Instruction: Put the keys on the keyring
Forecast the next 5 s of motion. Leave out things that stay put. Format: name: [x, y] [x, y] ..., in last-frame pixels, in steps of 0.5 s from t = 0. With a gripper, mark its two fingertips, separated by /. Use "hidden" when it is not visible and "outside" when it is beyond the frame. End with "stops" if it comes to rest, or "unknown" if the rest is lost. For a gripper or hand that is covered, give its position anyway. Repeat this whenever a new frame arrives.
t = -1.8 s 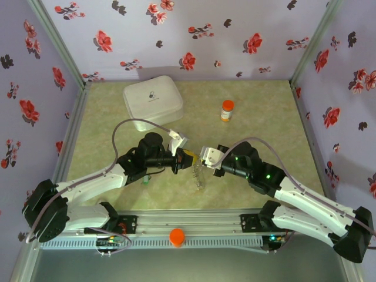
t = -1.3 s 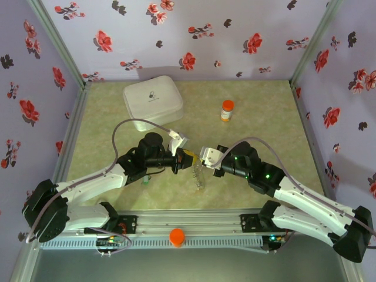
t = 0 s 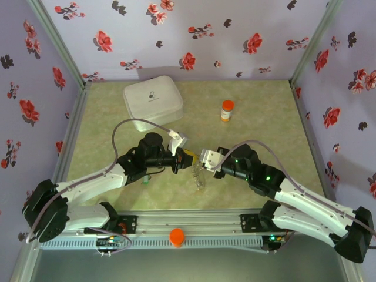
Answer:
robot's right gripper: [202, 157]/[202, 156] [202, 155]/[202, 155] [202, 155]/[202, 155] [201, 155]/[201, 155] [201, 157]/[201, 157] [200, 159]/[200, 159] [208, 157]/[208, 157] [217, 167]/[217, 167] [218, 169]/[218, 169] [215, 171]/[216, 171] [214, 171]/[217, 171]

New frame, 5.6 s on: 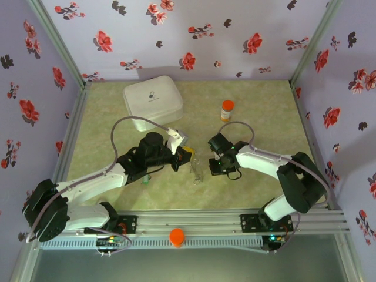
key with black tag: hidden hidden [209, 156] [205, 157] [202, 157] stops
robot's right gripper: [215, 171]/[217, 171] [215, 169]/[215, 169] [211, 154]/[211, 154] [204, 154]/[204, 154] [202, 152]/[202, 152] [202, 151]/[202, 151] [201, 152]/[201, 151] [203, 150]/[203, 150] [202, 152]/[202, 152] [201, 152]/[201, 152] [200, 155]/[200, 154]

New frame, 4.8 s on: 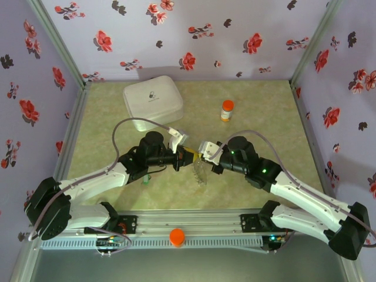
large metal keyring with small rings: [200, 170] [201, 172] [197, 173] [198, 169] [197, 170] [192, 170] [194, 169] [197, 169] [197, 169] [196, 167] [194, 165]
key with black tag: [200, 157] [199, 158] hidden hidden [213, 175] [213, 180] [214, 181] stops
robot's right gripper: [200, 154]/[200, 154] [199, 156]/[199, 156] [198, 162]/[198, 162] [209, 158]/[209, 158] [216, 172]/[216, 172] [214, 178]/[218, 177] [214, 170]/[222, 170] [214, 168]/[223, 167] [214, 168]/[222, 168] [213, 166]/[221, 165] [218, 172]/[225, 173]

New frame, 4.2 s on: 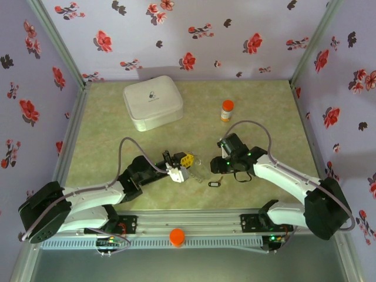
large metal keyring with small rings: [197, 169] [195, 167] [193, 165] [191, 163] [191, 163] [189, 163] [188, 162] [186, 161] stops
key with black tag: [216, 183] [216, 183] [216, 183] [216, 183] [216, 183] [213, 178] [211, 169] [212, 172] [215, 177] [218, 180] [218, 180]
robot's left gripper: [194, 157]/[194, 157] [192, 154]/[192, 154] [190, 153]/[190, 153] [191, 152]/[191, 152] [191, 152]/[191, 152] [190, 153]/[190, 153] [187, 151]/[187, 151] [186, 150]/[186, 150] stops
robot's right gripper: [214, 167]/[222, 167] [215, 166]/[223, 166] [217, 175]/[224, 176] [218, 184]/[222, 185] [218, 184]/[220, 185] [215, 171]/[215, 171] [209, 160]/[209, 160] [215, 169]/[215, 169] [217, 179]/[219, 179] [216, 174]/[222, 174] [217, 179]/[220, 178]

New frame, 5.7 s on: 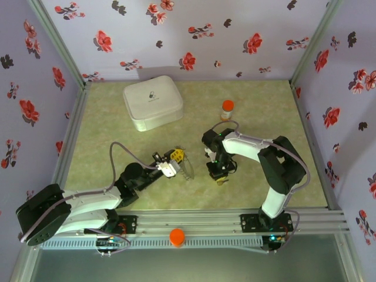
large metal keyring with small rings: [185, 163] [182, 162] [181, 164] [188, 167] [196, 167] [196, 169] [194, 168] [193, 167] [195, 170] stops
key with black tag: [219, 180] [212, 168] [204, 153] [197, 145] [196, 146] [195, 148] [198, 147] [201, 151] [197, 159] stops
robot's left gripper: [183, 151]/[183, 151] [180, 150]/[180, 150] [173, 144]/[173, 144] [185, 153]/[185, 153] [194, 155]/[194, 155] [193, 151]/[193, 151] [193, 151]/[193, 151] [189, 153]/[189, 153] [192, 156]/[192, 156] stops
robot's right gripper: [218, 180]/[218, 180] [214, 166]/[214, 166] [205, 145]/[205, 145] [195, 143]/[195, 143] [197, 141]/[197, 141] [195, 148]/[195, 148] [197, 153]/[197, 153] [202, 152]/[202, 152] [198, 155]/[198, 155] stops

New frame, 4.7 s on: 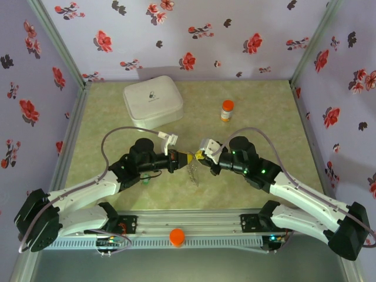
large metal keyring with small rings: [193, 170] [196, 172] [197, 173] [198, 173] [197, 178] [197, 180] [195, 175] [194, 172] stops
key with black tag: [196, 157] [195, 157] [197, 161] [199, 164] [198, 165] [198, 166] [199, 167] [198, 162] [197, 157] stops
robot's right gripper: [197, 155]/[197, 155] [196, 156]/[196, 156] [197, 158]/[197, 158] [199, 159]/[199, 159] [198, 162]/[198, 161] [199, 165]/[199, 165] [199, 171]/[199, 171] [199, 157]/[199, 157] [198, 155]/[198, 155] stops

